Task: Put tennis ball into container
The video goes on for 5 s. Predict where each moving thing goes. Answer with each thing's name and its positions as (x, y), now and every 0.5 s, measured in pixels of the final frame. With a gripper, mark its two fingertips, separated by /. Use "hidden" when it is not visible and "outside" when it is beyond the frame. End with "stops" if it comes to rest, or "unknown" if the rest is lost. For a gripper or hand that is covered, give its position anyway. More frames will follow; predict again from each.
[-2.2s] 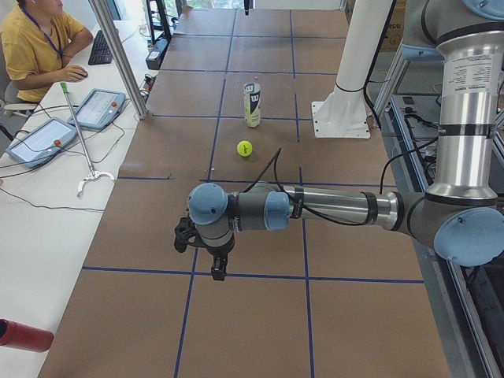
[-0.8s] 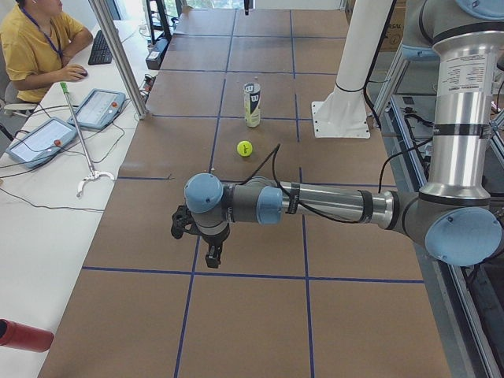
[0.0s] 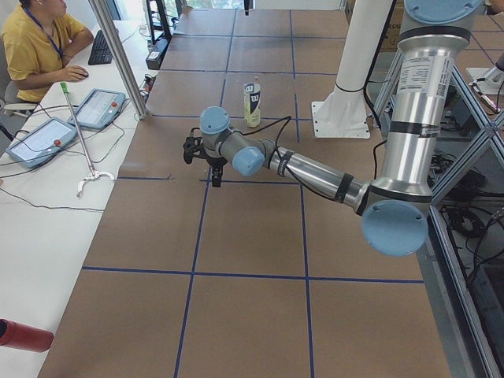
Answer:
yellow tennis ball: hidden hidden hidden (245, 148) (245, 148) (244, 149) (248, 127) (252, 99) (255, 81) stops
robot's left gripper: (219, 181)/(221, 160) (239, 154)/(236, 138) (245, 153)/(242, 138) (249, 155)/(245, 141) (247, 156)/(244, 143) (246, 157)/(243, 145) (244, 149)/(242, 139) (254, 108)/(250, 98) (257, 82)/(251, 73) (254, 87)/(247, 78) (253, 89)/(247, 80)

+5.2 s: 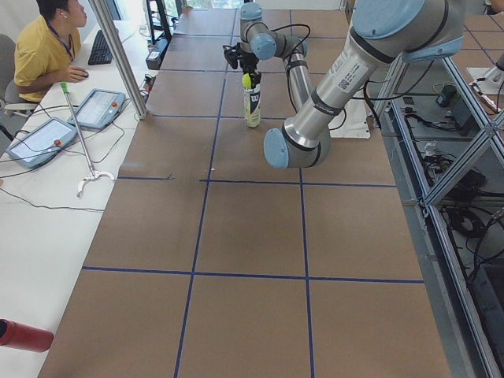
yellow tennis ball: (250, 80) (251, 83) (252, 89) stops
robot's left gripper: (253, 89)/(247, 81) (254, 90)/(247, 80) (255, 90)/(246, 78) (242, 107)/(238, 92) (217, 155)/(220, 138) (200, 234)/(211, 211) (209, 274)/(219, 246) (216, 277)/(223, 247) stops

